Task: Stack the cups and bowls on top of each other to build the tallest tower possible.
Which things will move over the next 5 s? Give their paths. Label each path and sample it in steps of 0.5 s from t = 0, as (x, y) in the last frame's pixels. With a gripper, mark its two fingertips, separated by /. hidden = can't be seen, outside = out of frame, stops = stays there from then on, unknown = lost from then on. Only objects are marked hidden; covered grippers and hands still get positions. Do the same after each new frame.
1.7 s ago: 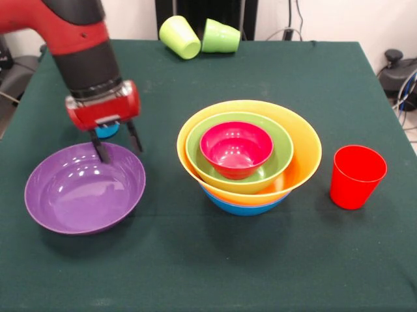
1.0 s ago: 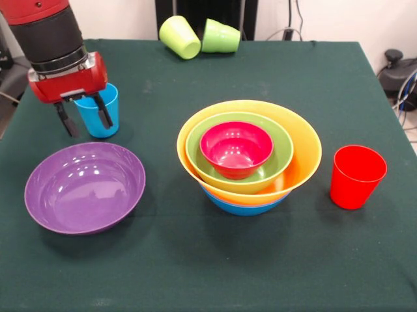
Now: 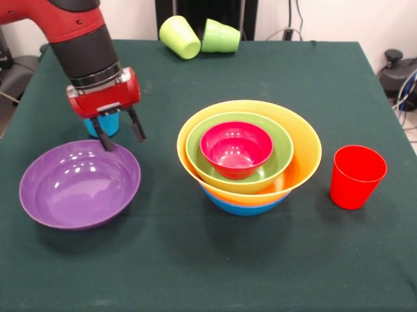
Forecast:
purple bowl: (80, 185) (85, 172) (89, 164) (91, 164) (95, 162) (117, 165) (116, 166) (104, 165) (64, 108) (38, 61) (44, 49)
blue cup: (97, 109) (97, 109) (97, 109) (97, 109) (97, 109) (97, 109) (97, 109) (97, 109) (109, 90) (114, 80) (110, 80)
gripper: (140, 140)/(117, 147) (154, 145)/(134, 152) (148, 149)/(148, 149) (150, 149)/(150, 149) (152, 144)/(152, 144) (177, 144)/(177, 144) (174, 142)/(174, 142) (158, 137)/(158, 137) (95, 78)/(95, 78) (50, 12)/(50, 12) outside

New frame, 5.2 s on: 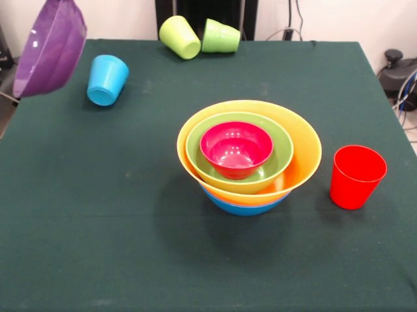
purple bowl: (51, 49) (78, 41) (154, 35) (240, 45) (281, 53) (248, 60) (233, 68) (231, 70) (238, 48) (262, 9) (314, 10)
blue cup: (108, 79) (96, 80) (75, 80) (54, 82) (43, 84) (55, 82) (64, 81) stops
gripper: outside outside outside outside (317, 5)/(317, 5) (293, 31)/(293, 31) (276, 50)/(276, 50) (273, 52)/(273, 52) (270, 13)/(270, 13) outside outside

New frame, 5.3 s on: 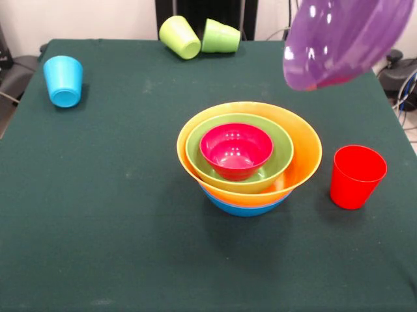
purple bowl: (349, 23) (300, 79) (246, 111) (211, 113) (204, 109) (221, 111) (245, 126) (250, 129) stops
gripper: outside (352, 13)/(352, 13) (293, 71)/(293, 71) (227, 69)/(227, 69) (205, 62)/(171, 51) (190, 52)/(154, 39) (189, 49)/(154, 36) (198, 50)/(163, 37) (199, 47)/(163, 35) (186, 35)/(149, 23) (144, 18)/(113, 10)

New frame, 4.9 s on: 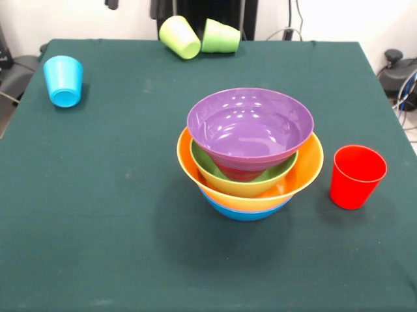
gripper: (152, 16)/(120, 8) (116, 45)/(92, 41) (128, 64)/(106, 62) (137, 74)/(115, 74) (162, 75)/(139, 76) (149, 70)/(126, 69) (135, 54)/(112, 52) (124, 34)/(100, 29) (116, 21)/(92, 15) (137, 14)/(113, 9) (206, 21)/(182, 20)

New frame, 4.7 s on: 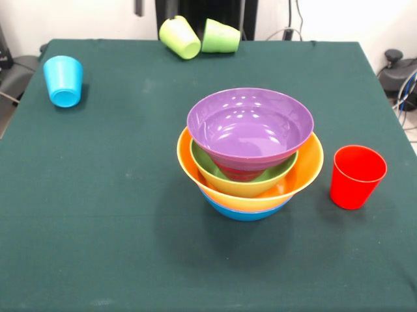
purple bowl: (250, 129) (250, 129) (250, 129) (250, 129) (250, 129) (250, 129) (239, 128) (233, 127) stops
red cup: (356, 177) (356, 177) (356, 177) (356, 177) (356, 177) (356, 177) (356, 177) (356, 176) (350, 174) (349, 174) (350, 167)
large orange bowl: (250, 158) (250, 158) (250, 158) (250, 158) (250, 158) (250, 158) (240, 157) (235, 157) stops
green bowl: (244, 156) (244, 156) (244, 156) (244, 156) (244, 156) (244, 156) (235, 155) (230, 155) stops
small pink bowl: (242, 152) (242, 152) (242, 152) (242, 152) (242, 152) (242, 152) (233, 151) (229, 151) stops
blue bowl: (246, 185) (246, 185) (246, 185) (246, 185) (246, 185) (246, 185) (237, 184) (232, 184) stops
gripper: (170, 18)/(146, 15) (246, 24)/(221, 24) (322, 46)/(295, 48) (388, 88)/(356, 92) outside/(395, 136) (388, 147)/(355, 151) (348, 159)/(319, 162) (340, 168)/(313, 171) (338, 170)/(311, 172) (342, 167)/(324, 169) (333, 165)/(333, 165)

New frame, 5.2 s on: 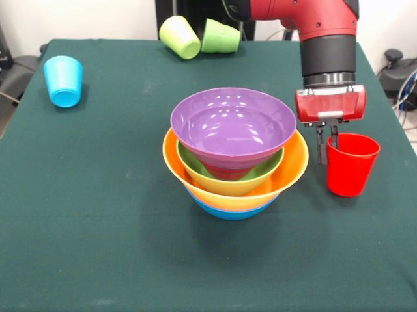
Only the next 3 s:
red cup: (351, 164) (342, 143) (345, 82) (353, 26) (309, 1) (230, 0) (177, 0)
gripper: (330, 164)/(330, 164) (317, 148)/(317, 148) (320, 77)/(320, 77) (332, 22)/(332, 22) outside outside outside

